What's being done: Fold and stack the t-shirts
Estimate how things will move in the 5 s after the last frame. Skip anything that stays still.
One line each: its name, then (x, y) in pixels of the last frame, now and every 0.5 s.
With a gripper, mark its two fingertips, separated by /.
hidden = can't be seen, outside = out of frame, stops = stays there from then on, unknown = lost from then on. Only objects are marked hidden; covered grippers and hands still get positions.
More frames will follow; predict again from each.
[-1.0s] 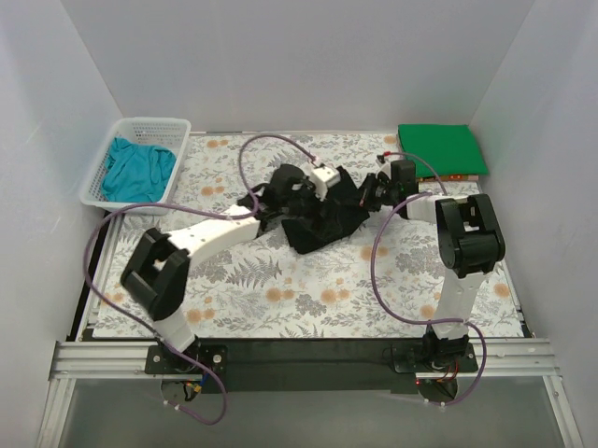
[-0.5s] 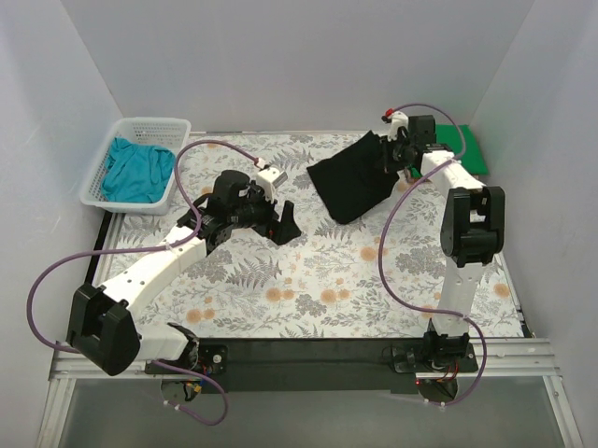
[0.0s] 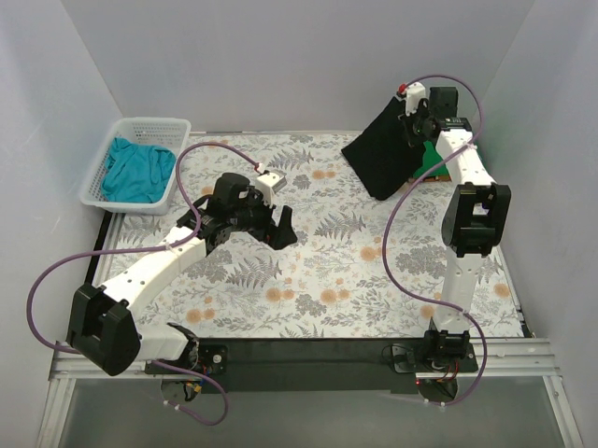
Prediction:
black t-shirt: (385, 152) (400, 141) (407, 130) (407, 126) (410, 121) (421, 125) (429, 136) (433, 140) (437, 143) stops
robot's left gripper: (275, 223)/(297, 239) (275, 225)/(297, 240) (275, 225)/(297, 240) (276, 226)/(298, 241) (276, 227)/(298, 242) (275, 229)/(297, 244) (274, 234)/(296, 249) (274, 238)/(296, 252) (274, 239)/(296, 252) (275, 227)/(295, 239) (269, 223)/(289, 229)
robot's right gripper: (404, 136)/(404, 136) (414, 125)/(414, 125) (424, 116)/(424, 116) (423, 111)/(423, 111) (424, 109)/(424, 109) (437, 109)/(437, 109) (451, 123)/(451, 123) (462, 133)/(462, 133) (459, 144)/(485, 133) (464, 101)/(496, 95) (456, 103)/(476, 103)

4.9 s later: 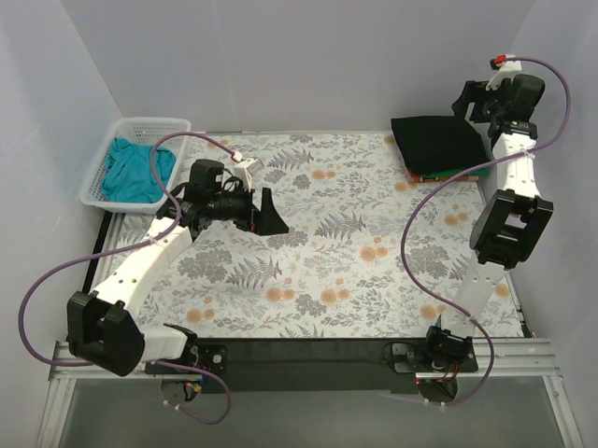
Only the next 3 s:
robot's left gripper: (270, 223)/(289, 229) (261, 228)/(282, 230) (260, 226)/(280, 227) (260, 225)/(279, 226) (257, 226)/(277, 228) (244, 229)/(268, 228) (220, 234)/(249, 235)
robot's right gripper: (455, 105)/(480, 103) (450, 128)/(457, 130) (461, 135)/(471, 137) (480, 127)/(495, 127) (470, 155)/(485, 155) (464, 147)/(498, 140) (407, 216)/(433, 204)

